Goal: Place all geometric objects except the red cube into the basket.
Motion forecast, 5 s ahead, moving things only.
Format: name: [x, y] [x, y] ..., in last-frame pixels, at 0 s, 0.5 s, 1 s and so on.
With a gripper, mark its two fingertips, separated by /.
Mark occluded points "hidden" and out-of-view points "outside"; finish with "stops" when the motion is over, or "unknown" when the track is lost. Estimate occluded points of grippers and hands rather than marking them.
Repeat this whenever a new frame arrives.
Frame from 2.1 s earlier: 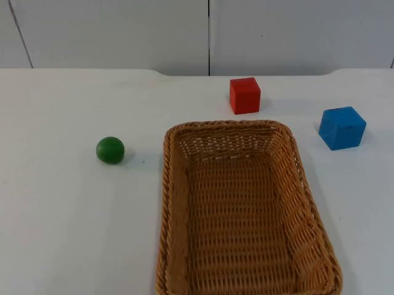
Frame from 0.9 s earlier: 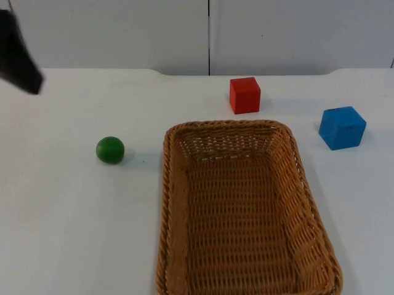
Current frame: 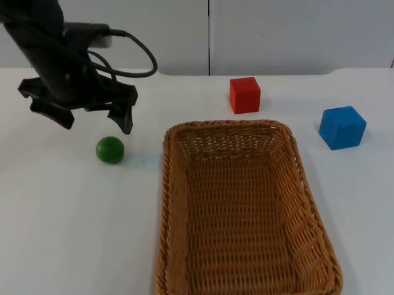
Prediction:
green ball: [110, 150] [110, 150] [114, 152] [100, 54] [194, 91] [213, 166] [205, 205] [202, 216] [200, 218] stops
robot's left gripper: [78, 125]/[123, 129] [96, 147]/[139, 151] [107, 158]/[130, 160] [97, 61]/[124, 63] [198, 86]/[224, 97] [205, 181]/[228, 198] [203, 199]/[228, 216] [199, 122]/[248, 145] [161, 36]/[215, 61] outside/[63, 14] outside

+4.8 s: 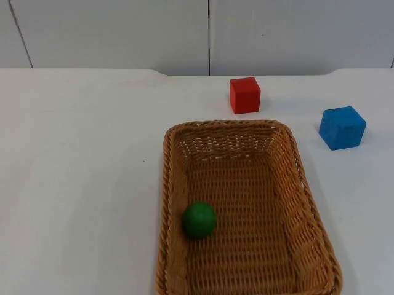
blue cube: [342, 128] [342, 128] [342, 128] [342, 128] [342, 128] [342, 128] [342, 127] [351, 105] [366, 69] [297, 87] [241, 134]
robot's right gripper: outside outside outside outside [386, 98]/outside [339, 129]/[386, 119] [325, 133]/[364, 125] [343, 82]/[370, 81] [393, 36]/outside [282, 61]/[311, 53] [215, 164]/[241, 151]

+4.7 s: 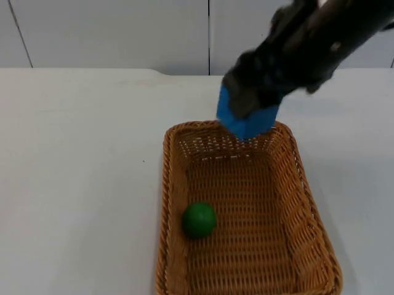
blue cube: [247, 109] [237, 151] [226, 192] stops
robot's right gripper: [238, 108]/[266, 97] [210, 176]/[236, 163] [203, 162]/[241, 142] outside outside outside outside outside outside stops

